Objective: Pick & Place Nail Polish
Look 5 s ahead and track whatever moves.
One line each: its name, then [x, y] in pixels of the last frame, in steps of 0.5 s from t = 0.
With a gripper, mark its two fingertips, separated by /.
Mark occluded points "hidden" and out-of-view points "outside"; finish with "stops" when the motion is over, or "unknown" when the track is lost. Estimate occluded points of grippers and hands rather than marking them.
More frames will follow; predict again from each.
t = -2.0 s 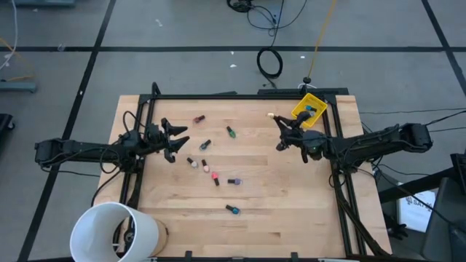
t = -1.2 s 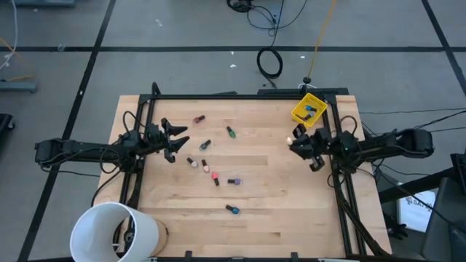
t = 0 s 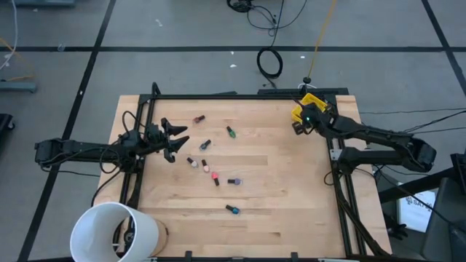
robot's left gripper: [189, 128]/[190, 137] [189, 128]/[190, 137] [189, 128]/[190, 137] [189, 128]/[190, 137] [189, 128]/[190, 137] [189, 128]/[190, 137] [189, 128]/[190, 137] [190, 126]/[191, 132] [193, 113]/[200, 118] [199, 113]/[207, 116] [201, 119]/[209, 122]
robot's right gripper: [307, 115]/[309, 114] [309, 117]/[314, 115] [289, 113]/[297, 108] [267, 132]/[269, 124] [270, 160]/[268, 151] [279, 177]/[275, 168] [286, 173]/[282, 166] [284, 169]/[281, 162] [283, 165]/[281, 158] stops

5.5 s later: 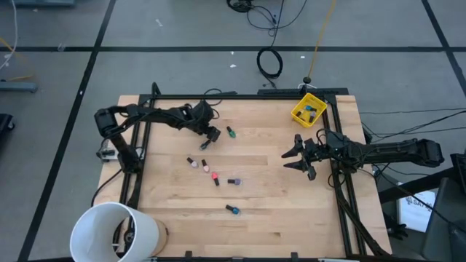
robot's left gripper: [211, 131]/[217, 135] [183, 111]/[191, 116] [184, 116]/[192, 121] [185, 121]/[192, 126] [189, 125]/[196, 130] [194, 127]/[196, 135] [195, 130]/[197, 139] [196, 132]/[197, 140] [199, 133]/[200, 142] [200, 137]/[202, 145] [199, 141]/[202, 149]

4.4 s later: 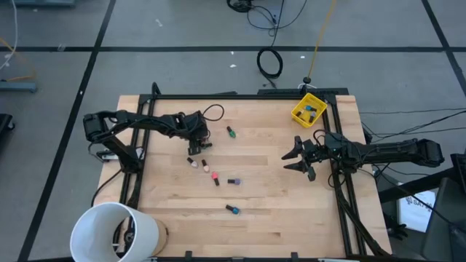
dark red nail polish bottle: hidden [204, 138] [203, 139] [204, 140] [205, 140] [218, 139] [231, 138] [237, 160] [226, 189] [231, 147] [224, 133]
robot's left gripper: [200, 136]/[201, 144] [200, 141]/[202, 149] [197, 141]/[202, 147] [199, 143]/[202, 148] [201, 145]/[202, 146] [213, 137]/[213, 138] [231, 140]/[231, 142] [237, 164]/[236, 165] [230, 190]/[229, 191] [233, 141]/[234, 143] [220, 128]/[220, 130]

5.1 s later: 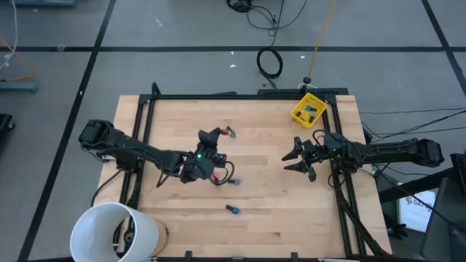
dark red nail polish bottle: [222, 132] [237, 141] [242, 160] [247, 179] [249, 176] [248, 178] [247, 178] [247, 178] [247, 179] [250, 176] [260, 158]
robot's left gripper: [220, 129]/[220, 130] [234, 141]/[235, 143] [239, 186]/[239, 187] [243, 182]/[243, 183] [245, 179]/[245, 180] [244, 181]/[243, 182] [243, 181]/[243, 182] [243, 181]/[243, 182] [245, 178]/[244, 181] [240, 152]/[240, 156] [226, 134]/[228, 140]
robot's right gripper: [284, 167]/[281, 160] [284, 167]/[281, 160] [284, 167]/[281, 159] [277, 165]/[276, 156] [262, 178]/[259, 165] [252, 184]/[249, 172] [250, 184]/[246, 174] [249, 181]/[247, 176] [249, 180]/[248, 177] [253, 178]/[252, 175] [262, 159]/[262, 156]

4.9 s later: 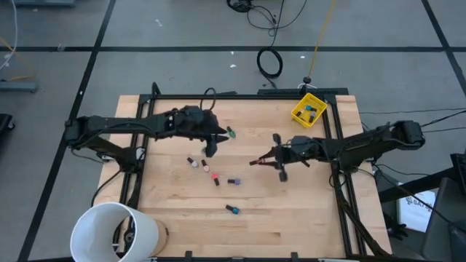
dark red nail polish bottle: [256, 162] [272, 143] [284, 129] [296, 115] [305, 111] [308, 111] [306, 115] [305, 117] [304, 118] hidden hidden
robot's left gripper: [227, 133]/[228, 138] [224, 135]/[226, 140] [223, 135]/[225, 140] [223, 136]/[225, 140] [223, 135]/[225, 140] [223, 135]/[225, 140] [223, 135]/[225, 140] [223, 135]/[225, 140] [223, 135]/[225, 140] [223, 135]/[225, 141] [219, 137]/[219, 143]
robot's right gripper: [259, 162]/[259, 159] [275, 143]/[276, 141] [289, 123]/[291, 121] [298, 116]/[300, 115] [308, 111]/[310, 110] [308, 111]/[310, 110] [306, 112]/[309, 111] [306, 117]/[308, 116] [301, 114]/[310, 111] [288, 117]/[291, 111] [292, 120]/[291, 112]

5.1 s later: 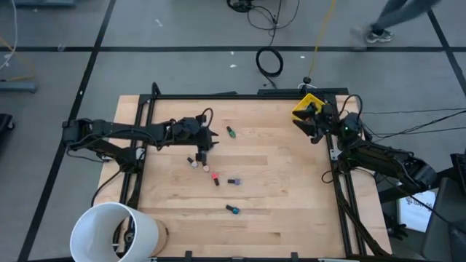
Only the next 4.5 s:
robot's left gripper: [219, 135]/[219, 141] [217, 120]/[217, 126] [212, 108]/[213, 113] [217, 107]/[218, 112] [222, 112]/[223, 116] [219, 122]/[220, 127] [211, 143]/[213, 148] [193, 138]/[196, 142] [197, 149]/[200, 153] [217, 153]/[218, 158]
robot's right gripper: [293, 119]/[292, 111] [295, 101]/[300, 95] [296, 95]/[303, 89] [293, 94]/[300, 88] [291, 104]/[294, 96] [283, 114]/[286, 106] [281, 123]/[282, 114] stops

